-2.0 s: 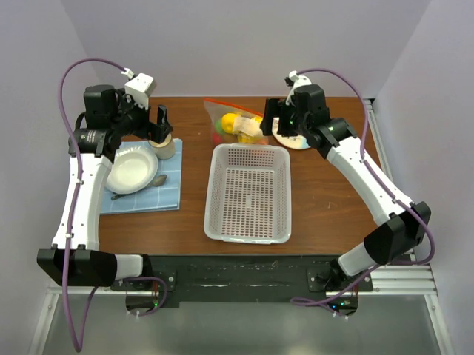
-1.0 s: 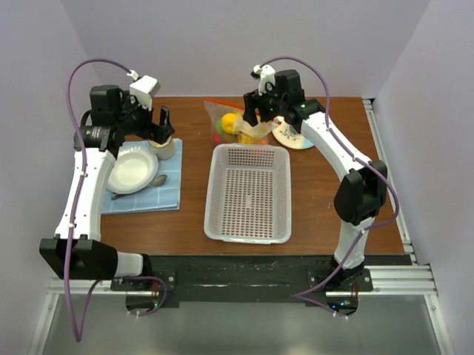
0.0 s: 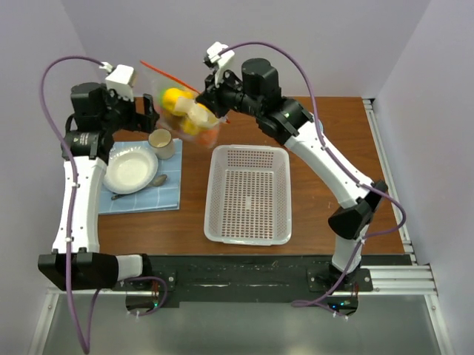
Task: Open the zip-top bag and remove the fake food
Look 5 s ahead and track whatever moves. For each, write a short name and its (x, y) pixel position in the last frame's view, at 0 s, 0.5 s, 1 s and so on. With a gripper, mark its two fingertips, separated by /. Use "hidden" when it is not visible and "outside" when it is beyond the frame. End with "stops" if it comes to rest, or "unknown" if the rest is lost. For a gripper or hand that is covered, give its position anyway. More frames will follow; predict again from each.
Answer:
clear zip-top bag with orange seal: (185, 109) (180, 167) (147, 194) (162, 200) (169, 198) (172, 194) (172, 192) (170, 187) stops
yellow toy pear: (174, 101) (171, 164) (137, 191) (153, 197) (158, 194) (161, 189) (159, 188) (157, 184) stops
yellow toy apple: (201, 115) (196, 158) (168, 188) (183, 194) (188, 191) (189, 186) (189, 185) (187, 180) (184, 175) (185, 170) (187, 171)
yellow toy bell pepper: (192, 124) (198, 168) (161, 204) (176, 209) (180, 206) (182, 202) (183, 199) (180, 193) stops
green toy fruit: (166, 105) (163, 176) (123, 196) (143, 203) (149, 200) (151, 195) (150, 192) (146, 190) stops
red toy apple: (169, 121) (174, 192) (124, 213) (147, 218) (152, 216) (154, 211) (153, 206) (149, 202) (146, 206) (145, 207) (149, 208)
toy orange: (208, 136) (218, 165) (179, 209) (194, 212) (197, 210) (198, 207) (198, 202) (195, 194) stops
robot's left gripper: (130, 108)/(158, 115) (62, 110)/(82, 103) (71, 121)/(96, 120) (103, 145)/(124, 155) (122, 139)/(141, 158) (150, 151)/(162, 170) (160, 158)/(168, 173) (162, 172)/(162, 172) (161, 174)/(161, 174) (160, 168)/(160, 168) (160, 170)/(160, 170)
robot's right gripper: (199, 97)/(199, 97) (179, 134)/(179, 134) (157, 168)/(157, 168) (168, 182)/(168, 182) (171, 175)/(171, 175) (177, 172)/(177, 172) (175, 173)/(175, 173) (168, 175)/(181, 155) (211, 168)/(224, 152) (205, 177)/(212, 163) (198, 173)/(205, 160)

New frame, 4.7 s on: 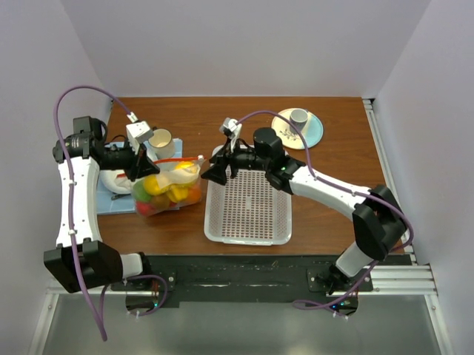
clear zip-top bag with orange seal: (166, 186) (168, 185) (172, 186) (172, 192) stops
yellow toy pear: (155, 184) (158, 185) (163, 187) (166, 194) (169, 198) stops
yellow toy apple: (185, 172) (187, 170) (190, 170) (190, 178) (191, 183) (191, 183) (192, 183) (191, 182) (190, 181) (187, 179) (184, 177)
yellow toy bell pepper: (177, 192) (182, 192) (188, 191) (189, 194) stops
green toy fruit: (142, 191) (147, 193) (154, 196) (157, 200) stops
red toy apple: (146, 207) (152, 208) (161, 210) (162, 213) stops
toy orange: (192, 193) (196, 191) stops
robot's left gripper: (160, 170)/(160, 170) (162, 169)/(162, 169) (162, 167)/(166, 173) (180, 152)/(187, 168) (195, 157)/(198, 165) (194, 162)/(196, 169) (189, 162)/(196, 178) (184, 160)/(191, 175) (189, 161)/(192, 164) (188, 160)/(190, 162) (184, 156)/(185, 158)
robot's right gripper: (201, 175)/(209, 162) (196, 170)/(202, 158) (197, 161)/(197, 160) (193, 165)/(194, 163) (191, 167)/(191, 166) (191, 168)/(192, 167) (192, 167)/(193, 167) (191, 165)/(191, 165) (190, 166)/(191, 165) (192, 167)/(192, 167) (194, 160)/(198, 149)

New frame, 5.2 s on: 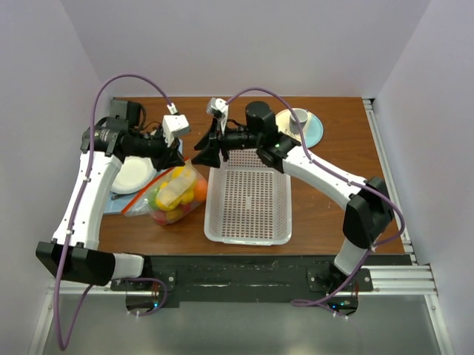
clear zip-top bag with orange seal: (170, 195) (168, 196) (169, 199) (171, 199) (177, 191) (193, 171) (199, 166) (198, 167) (197, 168) (194, 169) (192, 169)
yellow toy pear: (167, 199) (163, 200) (166, 203) (169, 203) (172, 194) (187, 173) (194, 169) stops
yellow toy apple: (182, 177) (183, 179) (185, 183) (188, 181) (193, 172) (207, 155) (212, 149) (213, 150) (212, 151) (211, 153) (211, 155)
yellow toy bell pepper: (186, 195) (185, 199) (188, 201) (190, 200) (194, 194) (207, 175) (212, 170) (213, 171) stops
green toy fruit: (157, 200) (155, 202) (157, 205) (159, 207) (164, 200) (178, 179) (184, 175) (184, 176) (185, 177) (184, 177) (181, 174)
red toy apple: (161, 216) (161, 217) (164, 219) (167, 221) (170, 218) (182, 197) (187, 191) (185, 192) stops
robot's left gripper: (184, 160)/(185, 163) (189, 165)/(189, 167) (194, 167)/(194, 169) (193, 167)/(193, 169) (190, 163)/(191, 165) (175, 161)/(176, 163) (163, 174)/(164, 177) (159, 167)/(166, 180) (189, 132)/(199, 147) (187, 138)/(197, 150) (187, 148)/(187, 148)
robot's right gripper: (192, 161)/(194, 149) (194, 173)/(195, 155) (193, 172)/(193, 162) (190, 171)/(190, 171) (197, 156)/(197, 156) (224, 135)/(224, 135) (224, 135)/(224, 135) (226, 136)/(226, 136) (221, 140)/(221, 140) (220, 142)/(220, 142) (221, 144)/(221, 144)

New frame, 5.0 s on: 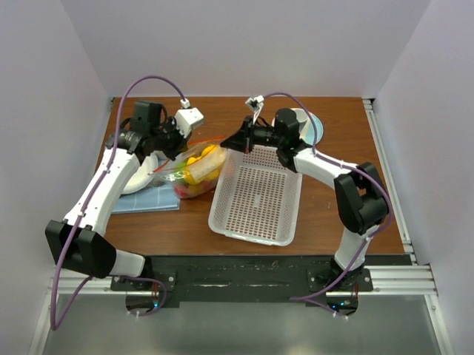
clear zip-top bag with orange seal: (193, 169) (180, 155) (177, 179) (173, 196) (173, 196) (171, 195) (170, 194) stops
yellow toy pear: (193, 172) (176, 158) (176, 182) (177, 196) (177, 193) (175, 187) (174, 188) (173, 196) (173, 197) stops
yellow toy apple: (212, 155) (194, 149) (194, 172) hidden hidden (186, 182) (186, 183) (190, 188) (194, 191) stops
yellow toy bell pepper: (210, 174) hidden hidden hidden hidden hidden hidden hidden hidden (165, 184) (166, 185)
green toy fruit: (182, 175) (161, 157) (163, 186) (164, 200) (163, 201) (159, 201) (157, 201) (149, 198) stops
red toy apple: (183, 190) hidden (166, 210) (165, 214) (165, 214) (158, 214) (154, 211) (141, 201) stops
robot's left gripper: (187, 148)/(188, 148) (174, 128)/(174, 128) (166, 145)/(166, 145) (171, 169)/(171, 169) (163, 160)/(163, 160) (167, 170)/(167, 170) (167, 170)/(167, 170) (175, 176)/(175, 176) (175, 177)/(177, 179) (149, 174)/(154, 178) (153, 176)/(157, 181)
robot's right gripper: (221, 144)/(221, 144) (230, 143)/(233, 139) (194, 179)/(198, 172) (167, 191)/(175, 182) (160, 188)/(176, 175) (180, 210)/(200, 194) (176, 211)/(196, 194) (163, 221)/(182, 201) (164, 220)/(183, 200) (164, 226)/(181, 205) (167, 224)/(178, 209)

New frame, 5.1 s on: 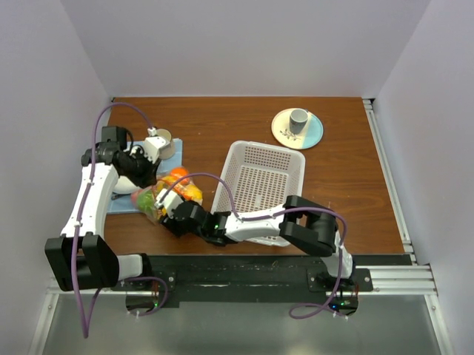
clear zip-top bag with orange seal: (167, 196) (166, 198) (168, 198) (176, 194) stops
white perforated basket: (257, 193) (257, 193) (257, 193) (257, 193) (259, 193) (276, 190) stops
yellow toy pear: (172, 201) (175, 206) (235, 169) (255, 170) (257, 170) (264, 167) stops
yellow toy apple: (192, 194) (190, 195) (190, 196) (199, 188) (199, 188) (201, 188) hidden hidden (200, 185) (203, 186) (204, 187)
yellow toy bell pepper: (166, 186) (165, 187) (168, 189) (180, 185) (179, 186) (180, 186) (179, 186) (179, 186) (179, 186) (179, 184) (183, 187)
green toy fruit: (147, 200) (147, 202) (147, 201) (158, 199) (159, 200) (159, 200) (159, 200) (160, 201) (163, 203) (164, 202) (167, 203)
red toy apple: (140, 198) (139, 198) (140, 198) (149, 198) stops
robot's left gripper: (154, 180)/(156, 182) (154, 184)/(155, 185) (156, 183)/(156, 183) (175, 174)/(175, 174) (173, 178)/(173, 178) (173, 178)/(173, 178) (175, 181)/(175, 181) (175, 184)/(175, 184) (167, 172)/(172, 179) (160, 169)/(164, 173) (173, 175)/(177, 178)
robot's right gripper: (168, 222)/(177, 209) (178, 216)/(189, 200) (233, 176)/(249, 168) (209, 190)/(229, 176) (192, 217)/(204, 206) (209, 215)/(222, 206) (180, 208)/(196, 195) (188, 200)/(208, 184) stops

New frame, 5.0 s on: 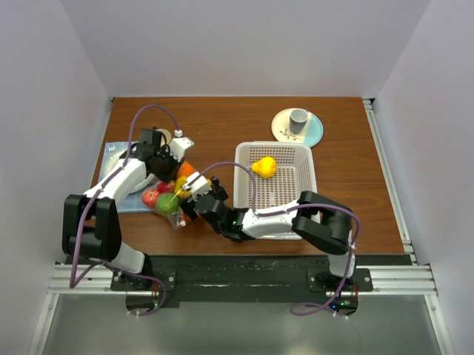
clear zip-top bag with orange seal: (176, 195) (178, 197) (181, 200) (187, 205) (189, 207) (189, 208) (190, 208) (191, 208) (188, 209) (186, 210) (185, 211)
yellow toy apple: (204, 187) hidden (211, 200) (215, 233) (222, 252) (238, 257) hidden hidden hidden hidden (220, 223)
yellow toy bell pepper: (183, 186) (185, 192) (187, 196) hidden hidden hidden (211, 208) (211, 209) (208, 210) (205, 211) (203, 211)
green toy fruit: (167, 203) (168, 205) (168, 206) (179, 210) (182, 213) (181, 213) (181, 214) (180, 215) (176, 215) (174, 216) (173, 217)
red toy apple: (152, 197) (154, 195) (156, 193) (165, 196) (167, 197) (165, 198) (165, 199) (164, 199) (160, 201) (157, 202) (156, 203)
toy orange: (185, 171) (190, 175) (196, 179) hidden hidden (200, 184) (198, 185) (197, 185) (194, 186) stops
robot's left gripper: (172, 175)/(176, 178) (182, 179)/(184, 182) (186, 182)/(188, 185) (195, 194)/(196, 196) (194, 194)/(195, 196) (193, 194)/(194, 196) (193, 193)/(194, 195) (191, 193)/(193, 195) (189, 195)/(191, 196) (186, 196)/(187, 198) (186, 197)/(187, 199)
robot's right gripper: (189, 201)/(209, 186) (185, 201)/(205, 185) (183, 201)/(197, 189) (201, 212)/(217, 198) (201, 219)/(221, 200) (199, 226)/(217, 207) (218, 255)/(235, 231) (238, 268)/(256, 246) (241, 270)/(258, 248) (227, 266)/(241, 247) (215, 235)/(231, 217)

